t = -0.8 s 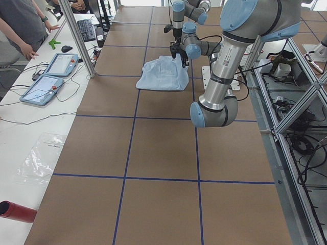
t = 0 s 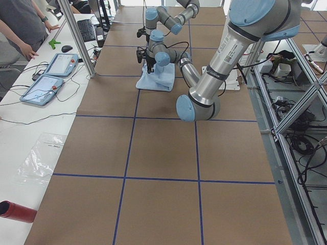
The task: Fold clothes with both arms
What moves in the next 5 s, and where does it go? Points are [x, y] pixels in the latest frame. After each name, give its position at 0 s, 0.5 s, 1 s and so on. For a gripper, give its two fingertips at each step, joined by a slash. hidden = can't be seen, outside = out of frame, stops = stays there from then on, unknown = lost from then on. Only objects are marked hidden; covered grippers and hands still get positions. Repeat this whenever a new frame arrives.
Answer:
robot's left gripper: [149, 73]/[149, 73] [144, 75]/[144, 75] [143, 75]/[143, 75] [142, 79]/[141, 73] [138, 84]/[136, 74] [126, 99]/[129, 88] [111, 129]/[118, 116] [125, 165]/[134, 150] [130, 174]/[139, 158] [133, 178]/[141, 161] [133, 174]/[139, 157]
robot's right gripper: [152, 56]/[152, 56] [146, 59]/[146, 59] [145, 60]/[145, 60] [140, 60]/[144, 56] [140, 57]/[144, 52] [135, 41]/[137, 35] [140, 19]/[139, 14] [152, 8]/[150, 4] [159, 6]/[158, 2] [160, 4]/outside [160, 3]/outside

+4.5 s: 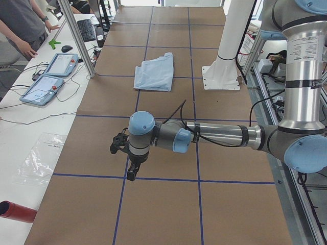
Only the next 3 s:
robot's left gripper: [133, 177]/[140, 161] [133, 174]/[140, 157] [138, 174]/[143, 156] [139, 174]/[144, 156] [139, 174]/[144, 156] [141, 172]/[145, 154] [142, 171]/[146, 153]

